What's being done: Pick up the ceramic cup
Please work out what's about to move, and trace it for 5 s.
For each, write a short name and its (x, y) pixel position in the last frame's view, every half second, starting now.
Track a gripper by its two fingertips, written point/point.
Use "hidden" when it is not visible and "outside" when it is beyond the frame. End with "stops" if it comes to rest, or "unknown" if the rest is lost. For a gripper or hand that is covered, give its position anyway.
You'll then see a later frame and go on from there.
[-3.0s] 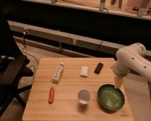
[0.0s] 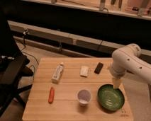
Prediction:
robot's right gripper: (115, 88)/(108, 71) (114, 88)/(106, 71) (112, 88)/(101, 72) (111, 88)/(98, 74) (109, 88)/(95, 75) (105, 88)/(89, 78) (104, 88)/(87, 80) (103, 89)/(85, 82) (101, 89)/(83, 84) (100, 90)/(82, 85) (100, 91)/(82, 87)

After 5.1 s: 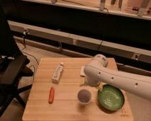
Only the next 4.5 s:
pale lavender ceramic cup: (84, 97) (84, 97) (84, 97) (84, 97) (84, 97) (84, 96) (84, 94) (84, 93) (84, 91) (83, 89)
robot's right gripper: (100, 91)/(82, 87) (100, 91)/(82, 88) (101, 96)/(82, 95) (103, 100)/(84, 98) (101, 101)/(83, 99) (97, 98)/(88, 98) (92, 95)/(91, 95) (92, 93)/(90, 93) (91, 91)/(90, 91) (91, 90)/(90, 90)

